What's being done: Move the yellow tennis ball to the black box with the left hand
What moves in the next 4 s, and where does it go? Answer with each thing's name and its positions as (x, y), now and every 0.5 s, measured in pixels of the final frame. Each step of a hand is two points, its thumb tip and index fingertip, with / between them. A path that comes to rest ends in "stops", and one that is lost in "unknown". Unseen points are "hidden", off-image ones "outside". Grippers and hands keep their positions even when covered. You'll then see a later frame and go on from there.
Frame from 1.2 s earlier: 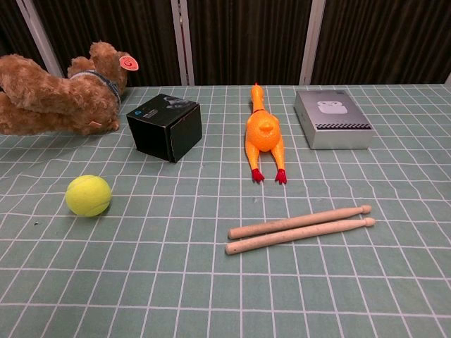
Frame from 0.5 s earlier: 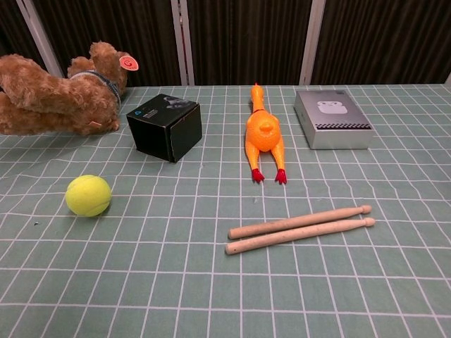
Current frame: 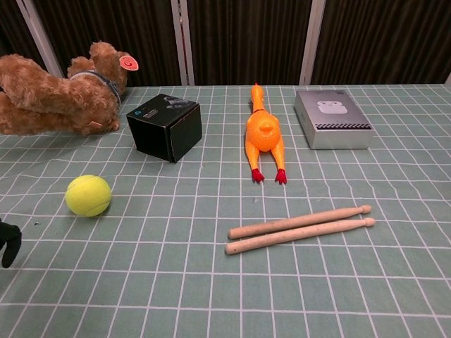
yellow tennis ball: (88, 196) (88, 196) (91, 193) (105, 183) (122, 173) (137, 161) (151, 150) (161, 137) (166, 128)
five-fingered robot hand: (0, 285)/(0, 275) (49, 268)/(24, 263) (70, 253)/(51, 246) (87, 239)/(76, 232) (104, 222)/(95, 215) (120, 207)/(115, 199) (136, 194)/(135, 183) (143, 183)/(156, 150) (136, 183)/(165, 134)

